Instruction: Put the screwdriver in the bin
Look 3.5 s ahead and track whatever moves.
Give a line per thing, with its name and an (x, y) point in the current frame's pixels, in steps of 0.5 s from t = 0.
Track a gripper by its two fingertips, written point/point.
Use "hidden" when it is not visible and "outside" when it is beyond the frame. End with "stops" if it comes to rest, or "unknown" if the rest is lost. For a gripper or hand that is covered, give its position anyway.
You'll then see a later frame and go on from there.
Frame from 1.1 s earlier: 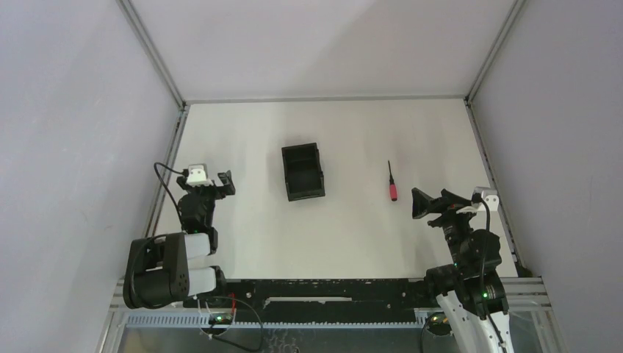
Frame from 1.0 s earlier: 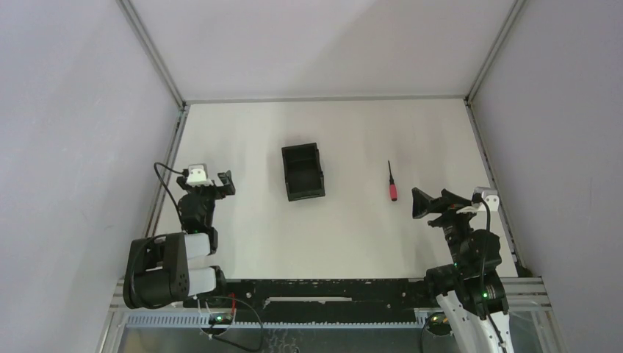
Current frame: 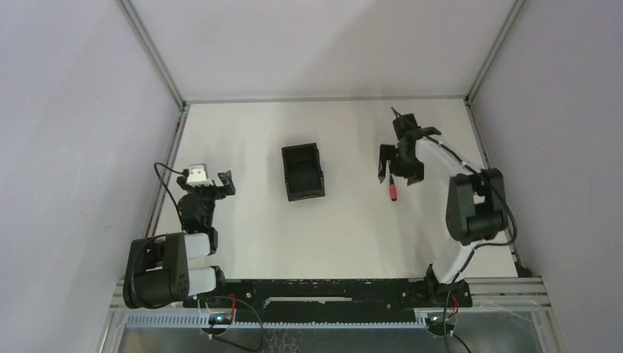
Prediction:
red-handled screwdriver: (391, 181) (394, 175) (396, 155) (373, 134) (304, 146) (304, 168) (305, 176) (305, 176)
right gripper: (381, 182)/(409, 184) (390, 184)/(400, 184) (393, 164)/(400, 164) (370, 145)/(378, 144) (302, 155)/(311, 151) (301, 172)/(308, 167) (295, 165)/(320, 156) (343, 164)/(380, 161)

